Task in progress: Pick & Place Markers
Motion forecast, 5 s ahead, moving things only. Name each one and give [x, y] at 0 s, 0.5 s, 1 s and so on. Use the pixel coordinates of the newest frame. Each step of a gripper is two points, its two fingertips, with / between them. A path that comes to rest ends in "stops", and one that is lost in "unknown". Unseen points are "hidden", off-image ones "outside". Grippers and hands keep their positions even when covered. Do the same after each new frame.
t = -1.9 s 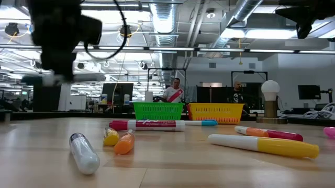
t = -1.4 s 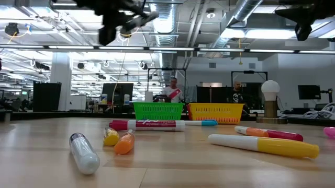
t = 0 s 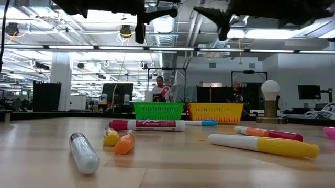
green-capped dry erase marker: [174, 6] [174, 6] [175, 6] [175, 6] [175, 10] [178, 16] [193, 33] [203, 45] [209, 65] [211, 85] [210, 94]
robot's left gripper: [178, 8]/[179, 2] [178, 8]/[179, 2] [178, 9]/[179, 2] [178, 11]/[179, 3] [177, 12]/outside [172, 28]/[174, 2] [134, 47]/[135, 26] [119, 52]/[118, 34] [113, 44]/[110, 27] [112, 41]/[108, 24] [109, 30]/[102, 11]
robot's right gripper: outside/[192, 8] outside/[169, 13] outside/[165, 11] [166, 1]/[166, 8] [166, 3]/[166, 8] [167, 11]/[167, 16] [186, 27]/[186, 31] [197, 41]/[197, 42] [197, 65]/[198, 65] [201, 87]/[202, 87] [200, 97]/[200, 97]

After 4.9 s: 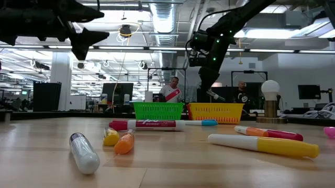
robot's left gripper: [110, 34]/[104, 16] [106, 24]/[97, 5] [101, 18]/outside [96, 19]/outside [96, 20]/[85, 0] [96, 21]/[85, 2] [96, 22]/[85, 2] [96, 23]/[85, 4] [96, 23]/[85, 3] [96, 19]/outside [118, 10]/outside
robot's right gripper: [200, 95]/[200, 95] [200, 101]/[200, 100] [199, 100]/[200, 100] [199, 100]/[200, 100] [199, 101]/[200, 100] [200, 101]/[201, 100] [199, 93]/[201, 92] [200, 48]/[202, 51] [228, 3]/[225, 12] outside/[250, 7] outside/[267, 0]

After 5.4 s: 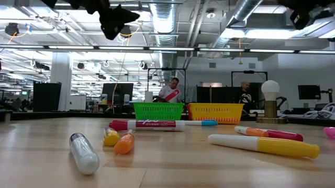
robot's left gripper: [139, 16]/outside [141, 53]/[139, 28] [131, 93]/[133, 76] [146, 62]/[151, 38] [157, 60]/[164, 43] [157, 78]/[163, 66] [153, 94]/[158, 85] [150, 113]/[158, 108] [152, 119]/[160, 116] [149, 127]/[157, 127] [147, 136]/[156, 137]
robot's right gripper: outside/[277, 2] [280, 13]/[274, 26] [273, 26]/[269, 37] [273, 27]/[269, 37] [273, 27]/[269, 38] stops

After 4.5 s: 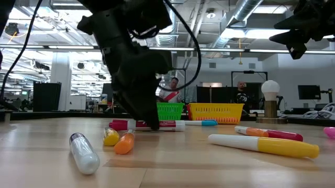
red Expo dry erase marker: [147, 125] [147, 125] [147, 125] [147, 125] [147, 125] [147, 125] [147, 119] [146, 103] [155, 78] [177, 37] [194, 2]
robot's left gripper: [149, 127]/[157, 127] [147, 136]/[156, 137] [149, 135]/[158, 136] [150, 135]/[160, 136] [152, 134]/[162, 135] [154, 132]/[162, 134] [155, 134]/[159, 135] [153, 130]/[155, 130] [168, 73]/[170, 70] [195, 20]/[197, 16] outside
robot's right gripper: [274, 30]/[269, 40] [274, 30]/[269, 40] [274, 30]/[269, 40] [274, 30]/[269, 40] [274, 30]/[269, 40] [274, 30]/[269, 40] [274, 30]/[269, 40] [274, 29]/[269, 39] [272, 19]/[267, 30] [271, 3]/[267, 14] [252, 2]/[247, 18]

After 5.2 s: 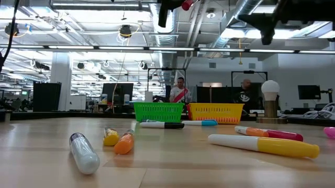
red Expo dry erase marker: [194, 0] [191, 1] [191, 1] [191, 1] [192, 1] [195, 6] [202, 26] [208, 48] [214, 56] [207, 75] [203, 90]
robot's left gripper: outside outside outside outside outside outside outside [143, 13]/outside [126, 26]/[125, 10] [115, 38]/[112, 22] [107, 39]/[102, 23]
robot's right gripper: outside/[236, 18] outside/[207, 10] outside/[188, 3] outside/[184, 5] outside [185, 4]/[185, 9] [192, 35]/[193, 39] [203, 52]/[203, 54] [213, 59]/[213, 60] [205, 83]/[206, 83] [205, 97]/[205, 97]

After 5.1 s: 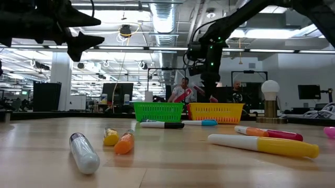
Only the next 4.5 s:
red Expo dry erase marker: [203, 93] [206, 99] [205, 105] hidden hidden hidden hidden hidden hidden hidden
robot's right gripper: [206, 100]/[206, 100] [210, 108]/[210, 107] [210, 114]/[210, 113] [210, 114]/[210, 113] [208, 104]/[207, 103] [198, 86]/[199, 86] [194, 45]/[193, 49] [225, 10]/[222, 18] [271, 17]/[267, 28] [325, 41]/[323, 51]

